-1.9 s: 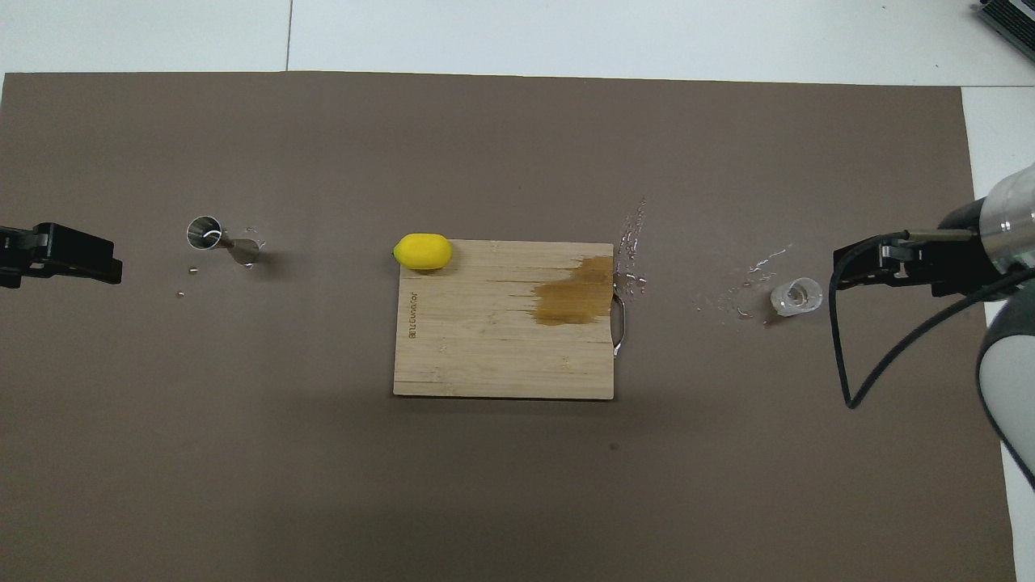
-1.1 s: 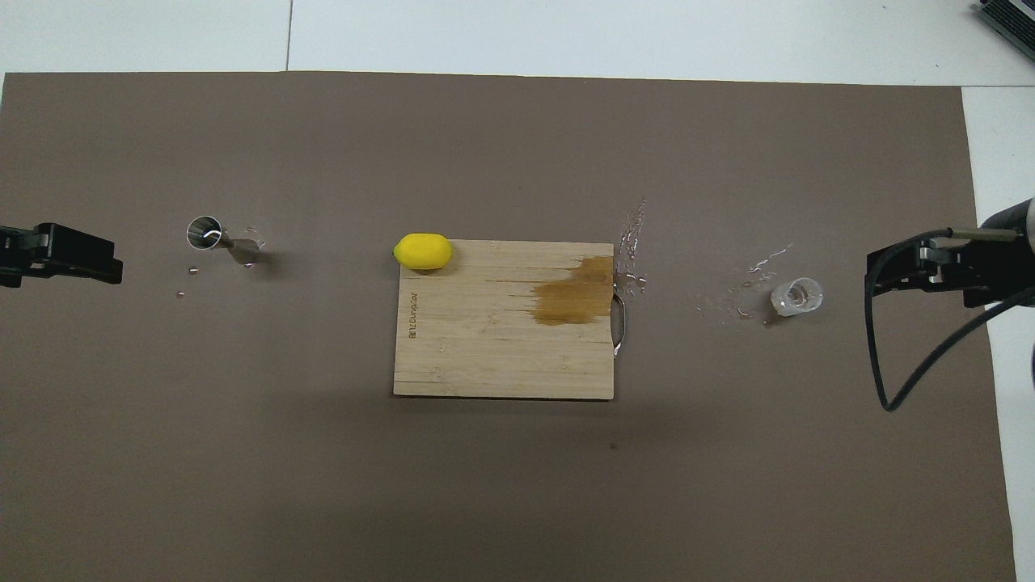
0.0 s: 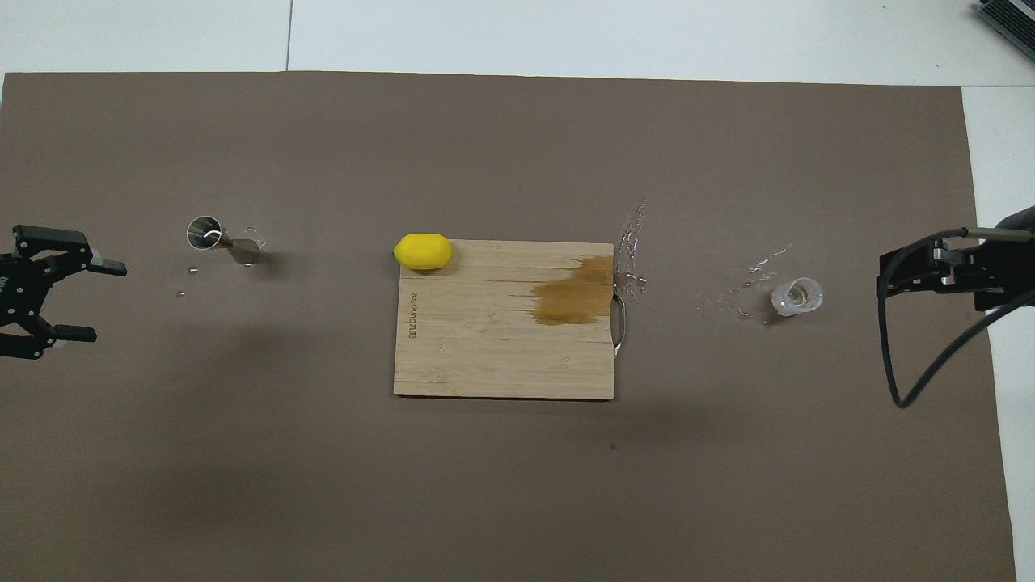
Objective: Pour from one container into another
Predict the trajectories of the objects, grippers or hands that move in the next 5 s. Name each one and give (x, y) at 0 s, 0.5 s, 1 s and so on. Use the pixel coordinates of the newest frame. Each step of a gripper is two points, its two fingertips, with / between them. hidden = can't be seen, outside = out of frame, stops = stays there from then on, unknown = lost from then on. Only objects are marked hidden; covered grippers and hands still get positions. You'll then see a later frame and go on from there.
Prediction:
metal jigger: (223, 241) (223, 241) (223, 241) (223, 241) (223, 241) (223, 241) (223, 241) (223, 241) (225, 238) (309, 209) (460, 233)
robot's left gripper: (121, 272)/(90, 331) (111, 244)/(137, 308) (145, 245)/(176, 292) (178, 220)/(213, 261) (179, 206)/(214, 246) (187, 207)/(218, 244) (192, 213)/(221, 246) (194, 213)/(221, 245) (205, 215)/(225, 238) (291, 185)/(307, 216) (451, 206)/(464, 240)
robot's right gripper: (976, 299)/(884, 288) (970, 299)/(879, 281) (925, 312)/(854, 259) (889, 299)/(867, 227) (875, 321)/(870, 256) (852, 320)/(853, 261) (815, 325)/(814, 271) (789, 333)/(790, 281) (782, 326)/(782, 287) (781, 320)/(782, 291) (789, 311)/(790, 281)

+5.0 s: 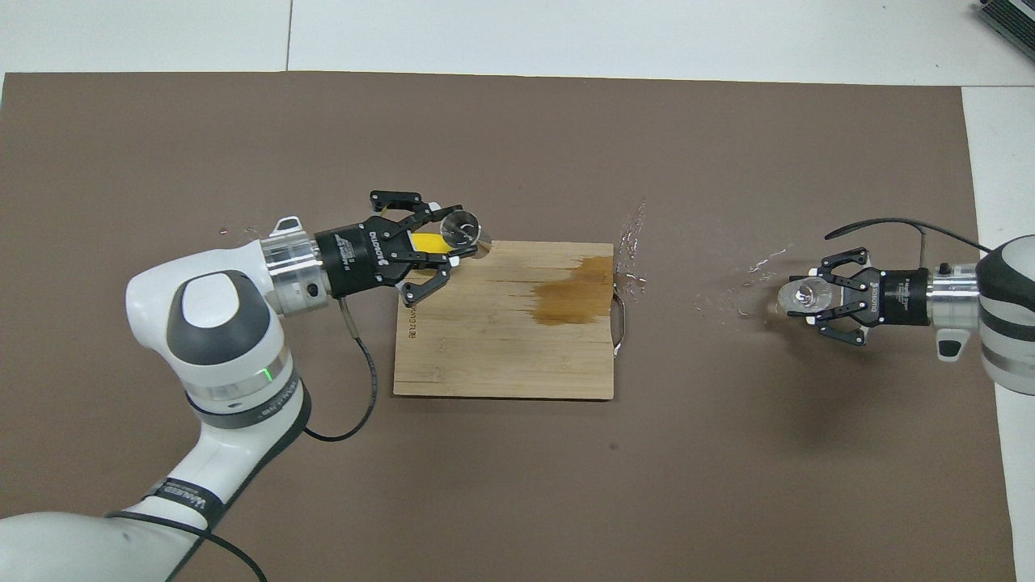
metal jigger: (466, 234) (525, 257) (574, 282) (582, 292) stops
small clear glass: (804, 296) (787, 283) (750, 269) (721, 252) (681, 252) (644, 257) (630, 264) (618, 269) (611, 275) stops
robot's left gripper: (457, 207)/(469, 242) (543, 245)/(558, 277) (576, 264)/(590, 295) (582, 273)/(595, 303) (574, 268)/(595, 313) (575, 269)/(598, 327) (557, 255)/(579, 314) (463, 223)/(480, 285) (372, 175)/(374, 241) (266, 121)/(243, 188) (224, 182)/(154, 219)
robot's right gripper: (789, 310)/(790, 280) (763, 296)/(764, 264) (735, 287)/(737, 254) (707, 273)/(710, 240) (662, 273)/(666, 239) (643, 279)/(645, 245) (634, 285)/(632, 251) (632, 285)/(629, 250) (632, 286)/(623, 252) stops

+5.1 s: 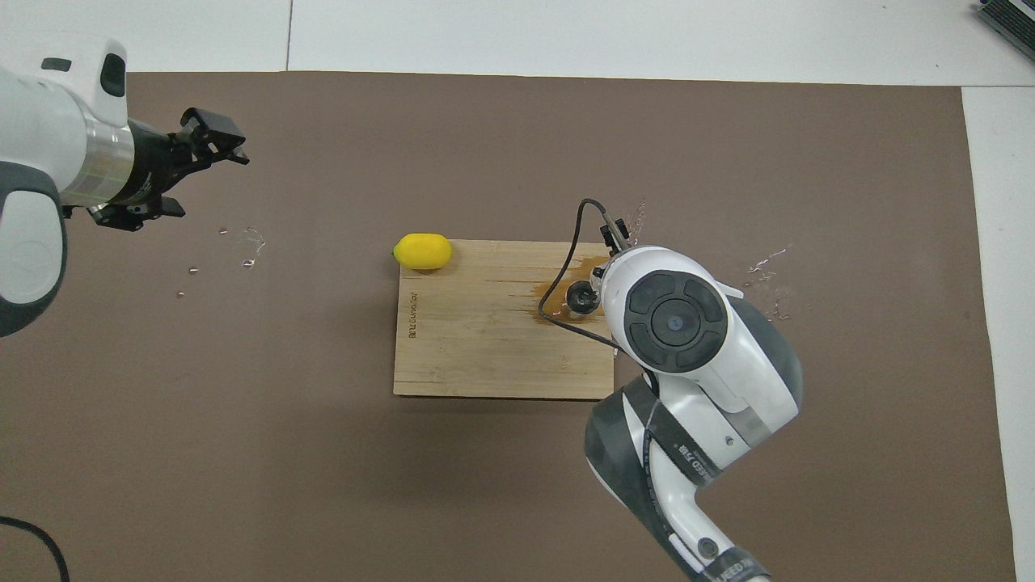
small clear glass: (606, 283) (604, 285) (598, 285) (598, 280) (631, 265) (693, 267) (749, 278) (784, 288) (807, 298) (819, 305) (820, 307)
robot's left gripper: (210, 199)/(134, 228) (156, 252)/(67, 260) (122, 275)/(28, 279) (120, 280)/(25, 284) (122, 286)/(27, 290) (125, 288)/(30, 292) (110, 287)/(15, 293) (113, 290)/(19, 296) stops
robot's right gripper: (633, 286)/(618, 254) (631, 288)/(619, 255) (619, 295)/(613, 260) (614, 297)/(614, 261) (627, 289)/(630, 255) (690, 288)/(692, 255) (748, 299)/(750, 268) (790, 308)/(790, 278) (804, 315)/(803, 285) (801, 322)/(800, 293) (817, 328)/(816, 273)

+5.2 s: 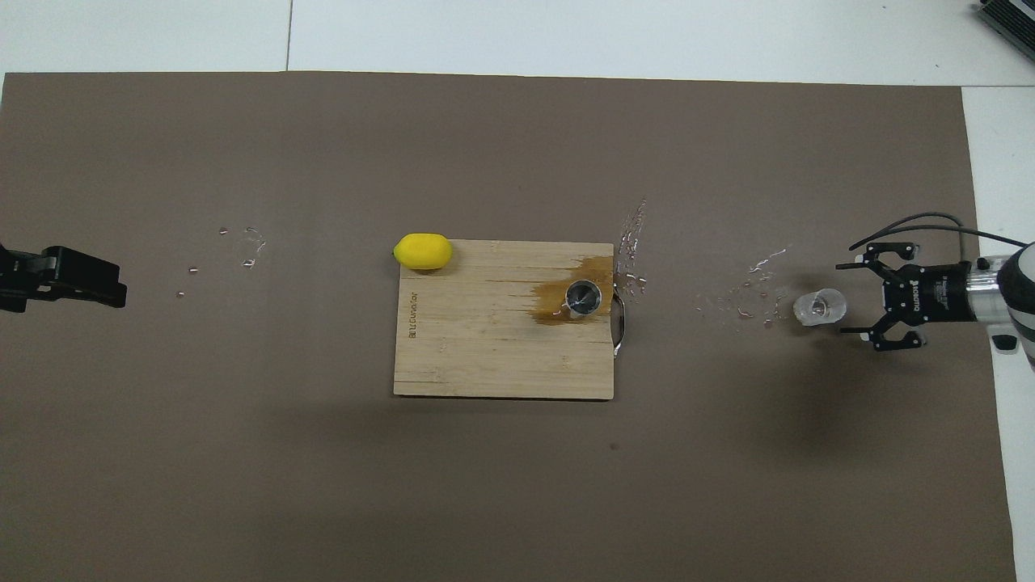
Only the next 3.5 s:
robot's right gripper: (841, 326)/(837, 268) (857, 350)/(821, 299) (847, 335)/(784, 313) (910, 281)/(835, 259) (982, 266)/(892, 248) (975, 285)/(884, 271) stops

